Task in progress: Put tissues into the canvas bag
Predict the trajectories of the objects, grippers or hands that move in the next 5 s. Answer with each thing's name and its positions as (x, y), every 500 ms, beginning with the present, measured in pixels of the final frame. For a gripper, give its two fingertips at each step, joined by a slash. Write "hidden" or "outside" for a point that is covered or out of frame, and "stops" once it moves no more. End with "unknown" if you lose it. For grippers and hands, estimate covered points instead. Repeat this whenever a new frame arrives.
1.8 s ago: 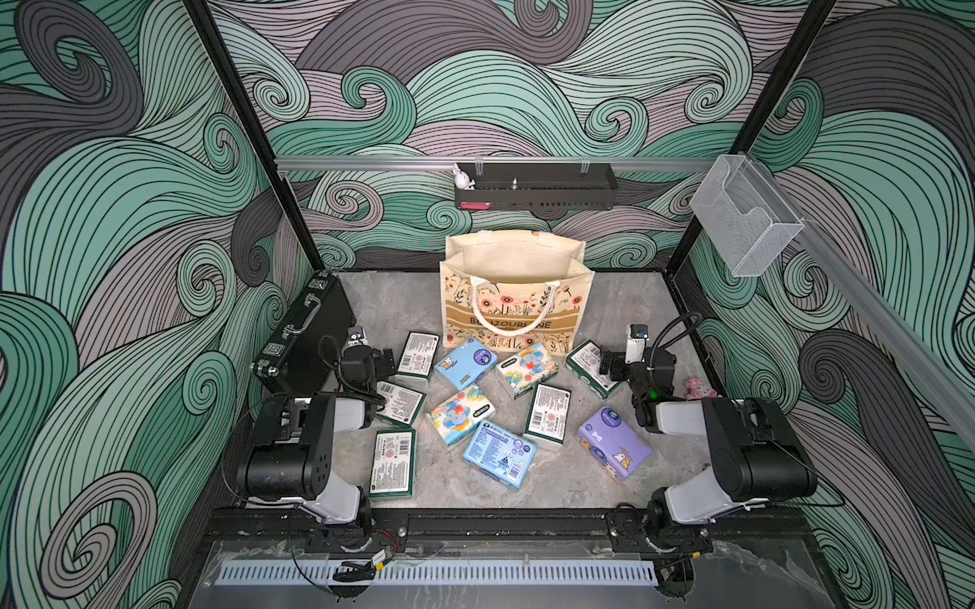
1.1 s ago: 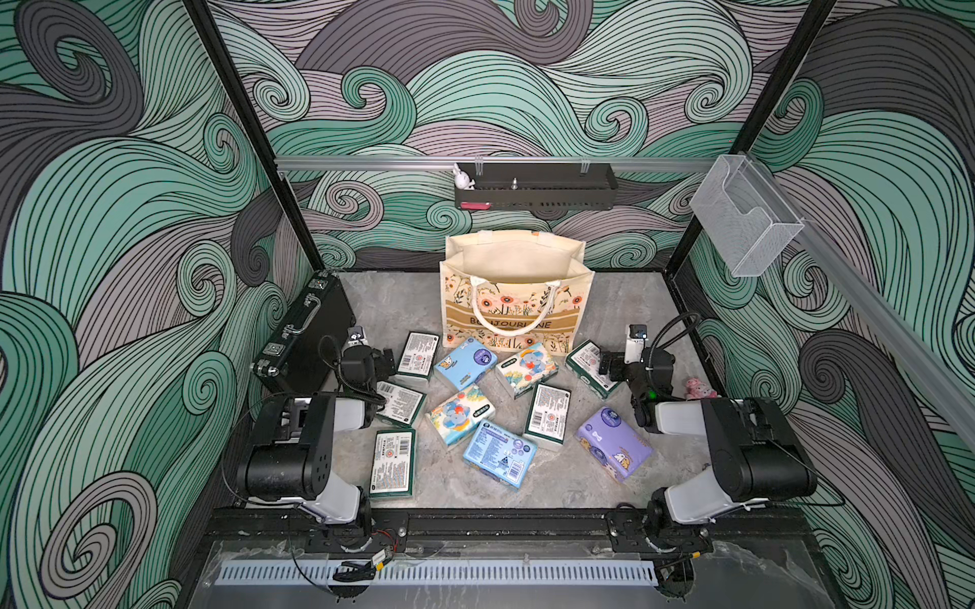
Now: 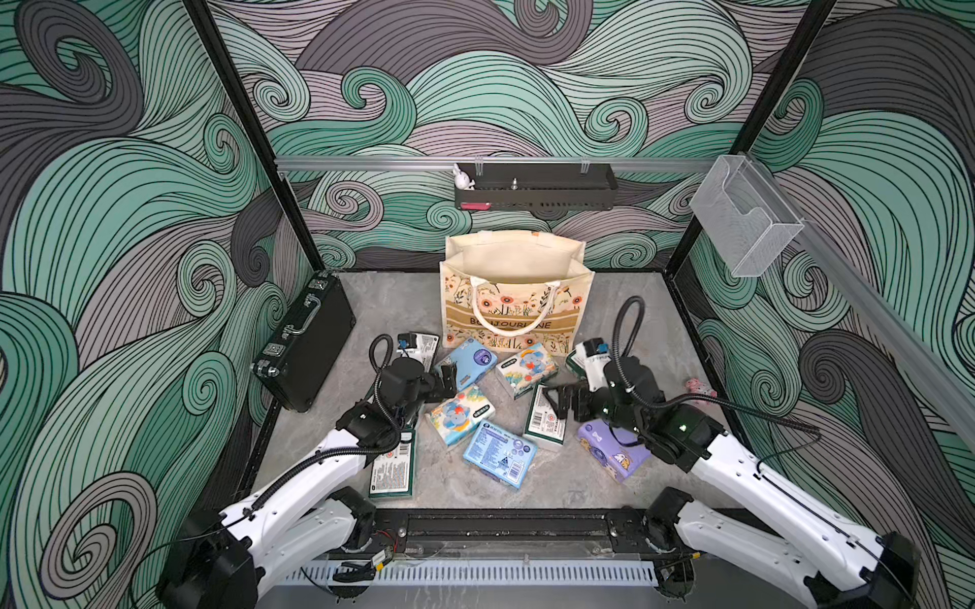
light blue tissue pack: (500, 454) (500, 454) (500, 454) (500, 454) (506, 455) (513, 460) (512, 460) (507, 458) (516, 449) (527, 312) (517, 288)
robot's left gripper: (418, 368)/(455, 365) (423, 409)/(451, 406) (441, 435)/(466, 430) (456, 445)/(477, 443) (469, 450)/(491, 450) (481, 456)/(499, 457) (477, 456)/(489, 457) (476, 455)/(483, 456) (465, 442)/(488, 445) (417, 411)/(444, 422) (406, 414)/(434, 432)
robot's right gripper: (546, 387)/(580, 381) (533, 454)/(565, 451) (524, 459)/(553, 466) (521, 456)/(546, 465) (520, 456)/(543, 467) (524, 458)/(547, 469) (523, 459)/(546, 470) (509, 454)/(529, 465) (530, 449)/(538, 452) (543, 316)/(553, 316) (505, 237)/(518, 236)

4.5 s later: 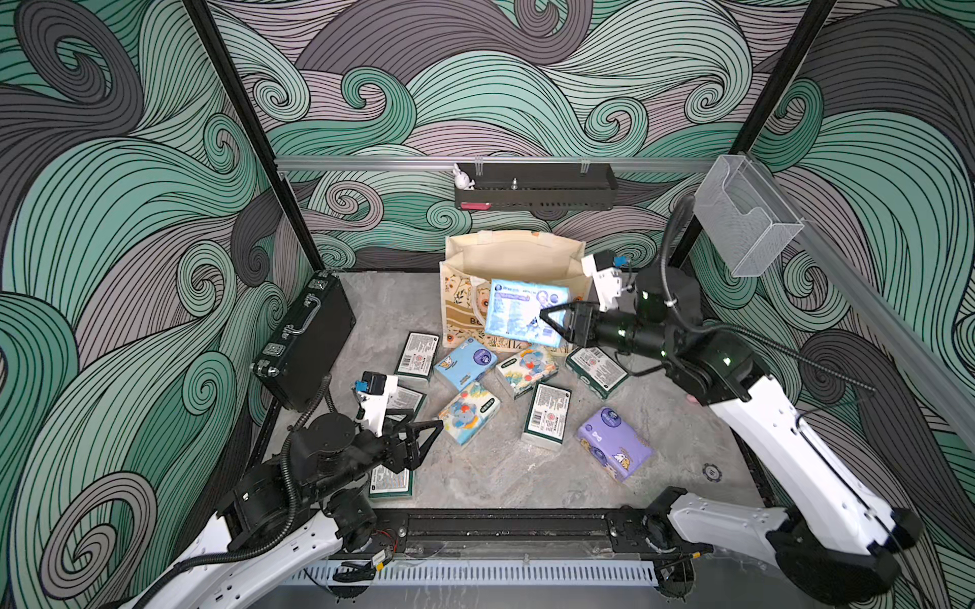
light blue tissue pack: (527, 312) (517, 288) (508, 264) hidden hidden hidden hidden hidden hidden hidden hidden
green tissue pack with white label: (393, 463) (393, 463) (393, 463) (393, 463) (393, 463) (397, 463) (407, 463) (417, 463) (457, 453) (472, 449) (472, 449)
multicolored tissue pack: (468, 411) (468, 411) (468, 411) (468, 411) (468, 411) (468, 411) (468, 411) (468, 411) (485, 399) (492, 394) (492, 394)
robot's left gripper: (417, 411)/(444, 422) (406, 414)/(434, 432) (401, 417)/(429, 435) (399, 416)/(426, 434) (401, 415)/(430, 433) (396, 410)/(437, 420) (361, 438)/(405, 422) (398, 468)/(434, 449) (460, 451)/(490, 436) (469, 418)/(503, 416) (435, 426)/(471, 428)
robot's right gripper: (543, 316)/(553, 316) (505, 237)/(518, 236) (516, 253)/(529, 252) (495, 268)/(506, 270) (522, 247)/(546, 252) (513, 379)/(535, 371) (524, 448)/(546, 442) (531, 446)/(553, 438) (527, 450)/(549, 443) (518, 460)/(540, 460) (511, 469)/(537, 470)

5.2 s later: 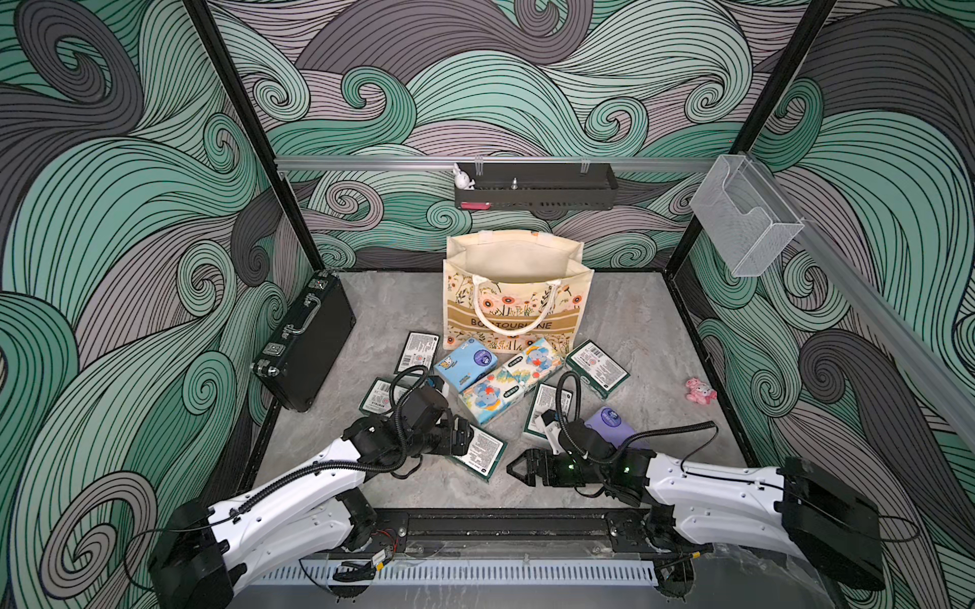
green tissue pack with white label: (472, 449) (473, 449) (474, 449) (483, 451) (491, 452) (490, 454) (486, 453) (480, 452) (474, 451) (483, 421) (533, 297)
robot's left gripper: (436, 431)/(472, 434) (463, 445)/(493, 444) (434, 430)/(471, 431) (457, 445)/(490, 444) (457, 450)/(481, 450) (458, 456)/(470, 456) (453, 458)/(464, 458) (448, 460)/(458, 459) (443, 461)/(454, 460) (445, 441)/(471, 439) (436, 406)/(464, 419)
robot's right gripper: (508, 470)/(534, 472) (499, 464)/(525, 468) (494, 462)/(519, 465) (490, 461)/(515, 464) (497, 454)/(522, 456) (504, 455)/(529, 456) (500, 452)/(525, 456) (486, 451)/(504, 456) (477, 450)/(489, 454) (480, 437)/(489, 437) (546, 286)/(558, 286)

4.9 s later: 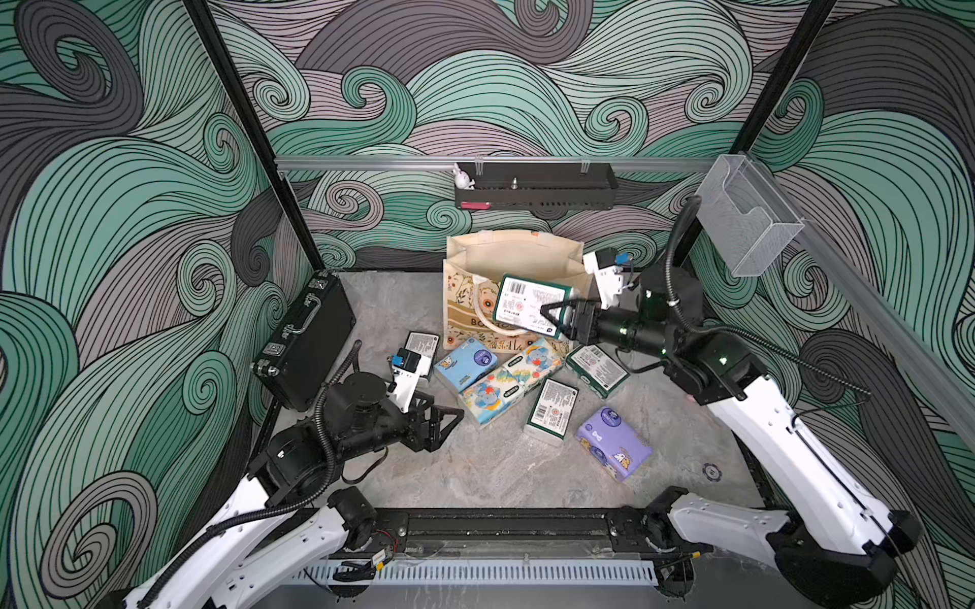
green tissue pack with white label: (532, 306) (538, 259) (532, 276) hidden hidden hidden hidden hidden hidden hidden hidden
purple tissue pack: (614, 443) (614, 443) (614, 443) (614, 443) (614, 443) (611, 444) (593, 450) (572, 469) (559, 481) (535, 476) (513, 469)
robot's left gripper: (436, 399)/(463, 412) (436, 408)/(464, 421) (437, 408)/(465, 420) (438, 408)/(466, 419) (439, 410)/(468, 421) (443, 414)/(470, 424) (443, 414)/(471, 424) (442, 414)/(471, 424) (466, 428)/(495, 431) (484, 433)/(509, 436) (473, 454)/(495, 455)
robot's right gripper: (541, 312)/(552, 312) (534, 237)/(549, 237) (541, 266)/(568, 265) (550, 276)/(580, 274) (573, 405)/(602, 405) (597, 412)/(636, 425) (560, 422)/(592, 428) (512, 444)/(539, 438) (573, 455)/(606, 464) (547, 470)/(575, 487) (539, 451)/(567, 456)

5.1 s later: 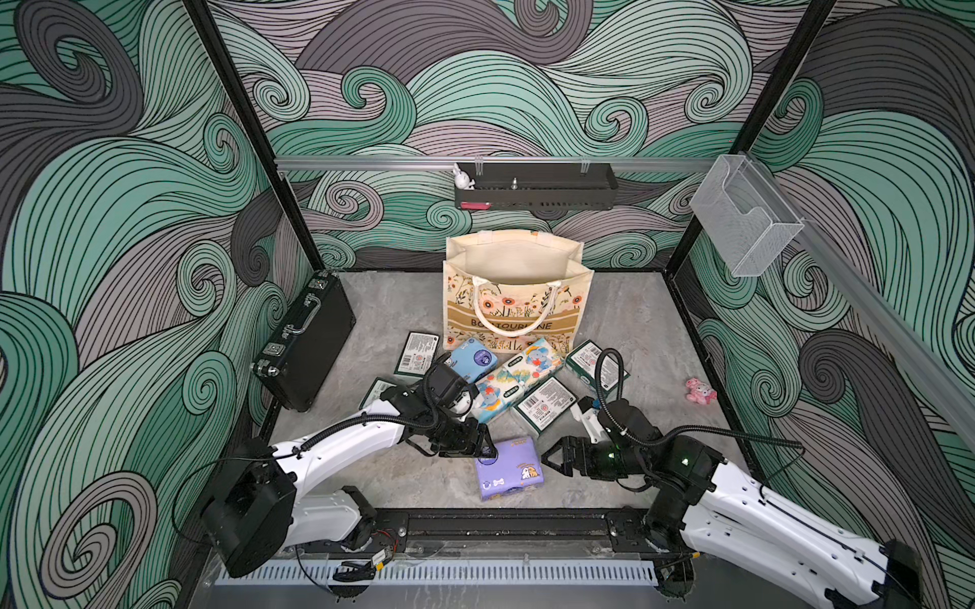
purple tissue pack: (509, 467) (509, 467) (511, 467) (513, 466) (513, 465) (511, 464) (509, 464) (507, 463) (505, 462) (504, 461) (532, 402)
robot's left gripper: (472, 455)/(495, 455) (468, 464)/(494, 458) (489, 430)/(515, 424) (477, 450)/(494, 447) (476, 454)/(492, 452) (477, 460)/(486, 458) (479, 460)/(485, 459) (477, 461)/(483, 460) (476, 461)/(482, 460) (471, 462)/(478, 461) (455, 422)/(478, 428)
robot's right gripper: (542, 459)/(571, 464) (536, 460)/(563, 464) (534, 452)/(562, 458) (536, 463)/(561, 471) (528, 457)/(548, 470) (537, 462)/(555, 475) (529, 463)/(546, 476) (520, 458)/(536, 471) (518, 462)/(530, 470) (512, 464)/(521, 468) (539, 410)/(549, 411)

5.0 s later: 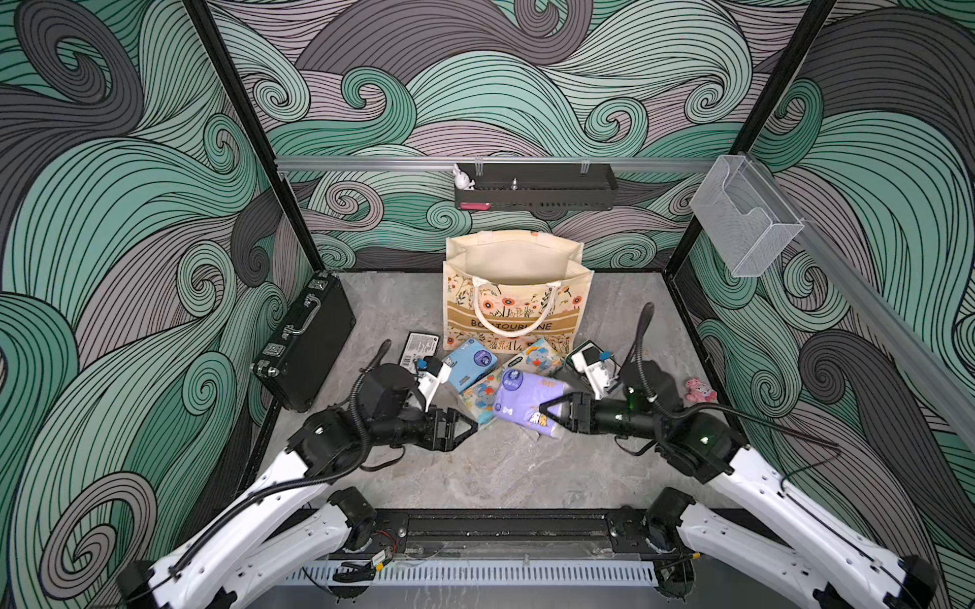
purple tissue pack: (532, 402) (539, 268) (533, 274) (526, 281) stops
green tissue pack with white label: (544, 407) (544, 407) (544, 407) (544, 407) (544, 407) (544, 407) (540, 411) (530, 423) stops
robot's left gripper: (455, 422)/(478, 428) (415, 421)/(437, 439) (413, 416)/(436, 431) (412, 417)/(435, 432) (425, 414)/(450, 424) (466, 413)/(489, 416) (469, 429)/(491, 428) (470, 436)/(493, 434) (474, 435)/(495, 433) (486, 426)/(503, 426) (490, 429)/(506, 428)
robot's right gripper: (539, 410)/(549, 411) (547, 276)/(561, 277) (512, 243)/(525, 248) (526, 240)/(555, 250) (560, 346)/(590, 347) (549, 391)/(579, 395) (537, 377)/(566, 381) (529, 406)/(556, 409) (529, 413)/(554, 415) (538, 414)/(564, 418) (540, 418)/(566, 423)

